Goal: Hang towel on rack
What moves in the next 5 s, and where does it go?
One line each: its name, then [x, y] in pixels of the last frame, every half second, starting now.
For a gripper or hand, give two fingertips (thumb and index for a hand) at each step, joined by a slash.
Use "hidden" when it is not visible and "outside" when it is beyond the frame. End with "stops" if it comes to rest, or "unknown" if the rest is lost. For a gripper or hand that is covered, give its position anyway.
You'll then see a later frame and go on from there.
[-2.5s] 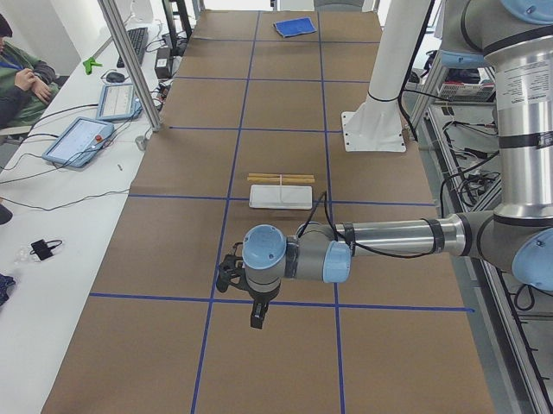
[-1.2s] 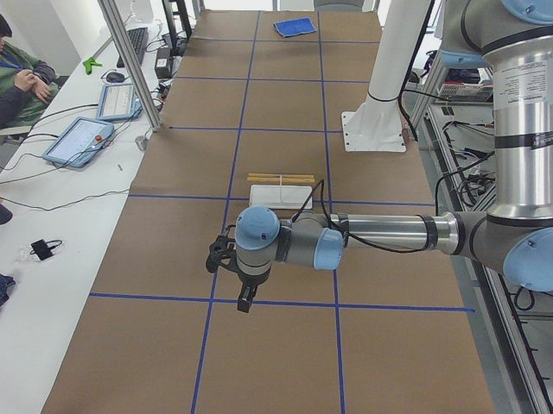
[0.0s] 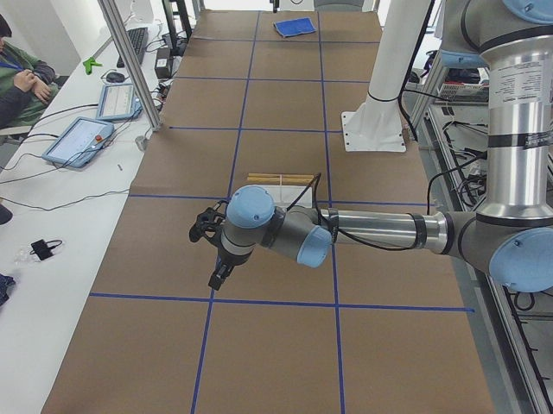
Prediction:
blue towel: [295, 27] [295, 27] [295, 27] [295, 27] [295, 27] [295, 27] [294, 27] [290, 27] [281, 28] [266, 32] [249, 38]
hand on the left: [32, 73]/[36, 80] [32, 73]/[36, 80] [32, 73]/[36, 80] [32, 73]/[36, 80] [32, 73]/[36, 80] [31, 73]/[36, 80] [31, 72]/[36, 79] [30, 71]/[35, 78] [28, 68]/[33, 75] [20, 63]/[23, 66] [11, 58]/[9, 54]
robot's right gripper: [276, 17]/[273, 8] [284, 27]/[280, 20] [286, 29]/[283, 23] [286, 29]/[283, 23] [286, 29]/[283, 23] [283, 30]/[280, 24] [279, 29]/[279, 28] [277, 29]/[277, 29] [270, 25]/[270, 25] [253, 15]/[253, 15] [239, 16]/[239, 16]

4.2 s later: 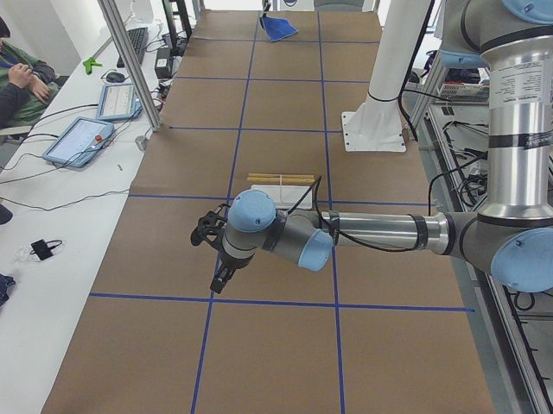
blue towel: [277, 28] [260, 34] [243, 40] [239, 57] [239, 76] [249, 92] [260, 107] [267, 118] [266, 123] stops
hand on the left: [27, 67]/[32, 73] [17, 61]/[18, 62] [7, 56]/[5, 50] stops
robot's left gripper: [219, 286]/[237, 259] [217, 283]/[235, 256] [207, 264]/[221, 235] [196, 205]/[199, 175] [213, 153]/[208, 127] [227, 122]/[217, 99] [238, 117]/[227, 96] [247, 118]/[237, 98] [256, 116]/[245, 98] [256, 117]/[246, 101] [250, 109]/[250, 109]
robot's right gripper: [266, 22]/[266, 22] [248, 14]/[248, 14] [237, 20]/[237, 20] [239, 34]/[239, 33] [236, 53]/[236, 53] [240, 70]/[240, 70] [256, 85]/[256, 85] [266, 93]/[266, 93] [265, 98]/[265, 97] stops

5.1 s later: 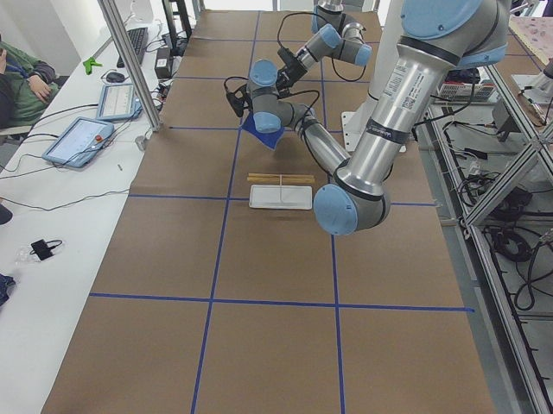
blue towel: [264, 123] [265, 121] [261, 131] [260, 142] [261, 156] [260, 171] [258, 179] [255, 183] stops
hand on the left: [3, 56]/[4, 50] [3, 56]/[4, 50] [6, 54]/[3, 47] [6, 52]/[3, 46] [5, 52]/[3, 46] [6, 52]/[3, 46] outside outside outside outside [36, 73]/[44, 81]
robot's left gripper: [250, 109]/[250, 109] [251, 108]/[251, 108] [252, 110]/[252, 110] [256, 114]/[256, 114] [260, 139]/[260, 139] [258, 167]/[258, 167] [247, 192]/[247, 191] [245, 203]/[243, 196] [238, 226]/[240, 202] [228, 264]/[237, 238] [242, 305]/[248, 276]
robot's right gripper: [265, 97]/[265, 97] [265, 94]/[265, 94] [272, 91]/[266, 85] [255, 72]/[248, 65] [235, 57]/[231, 51] [230, 43]/[225, 36] [231, 36]/[226, 29] [234, 33]/[229, 26] [241, 24]/[237, 17] [247, 15]/[243, 7] [253, 9]/[249, 1]

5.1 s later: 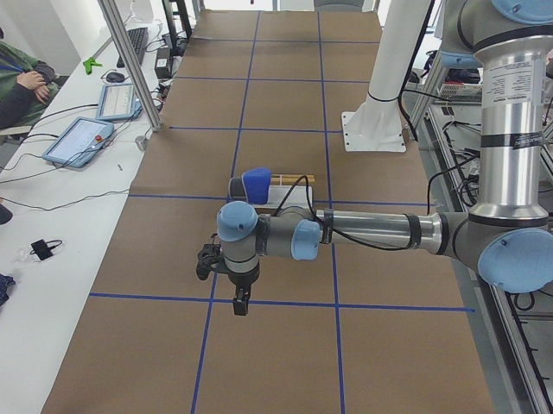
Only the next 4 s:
hand on the left: [36, 73]/[44, 81] [35, 73]/[43, 80] [35, 72]/[43, 80] [35, 72]/[43, 80] [36, 73]/[44, 81] [37, 74]/[45, 82] [37, 74]/[46, 83] [38, 74]/[47, 83] [43, 78]/[54, 88]
robot's left gripper: [243, 311]/[250, 281] [245, 312]/[252, 280] [252, 312]/[258, 280] [259, 315]/[264, 283] stops
robot's right gripper: [254, 9]/[250, 0] [260, 10]/[257, 1] [261, 13]/[257, 6] [261, 15]/[258, 8] [264, 16]/[261, 10] [265, 18]/[262, 12] stops

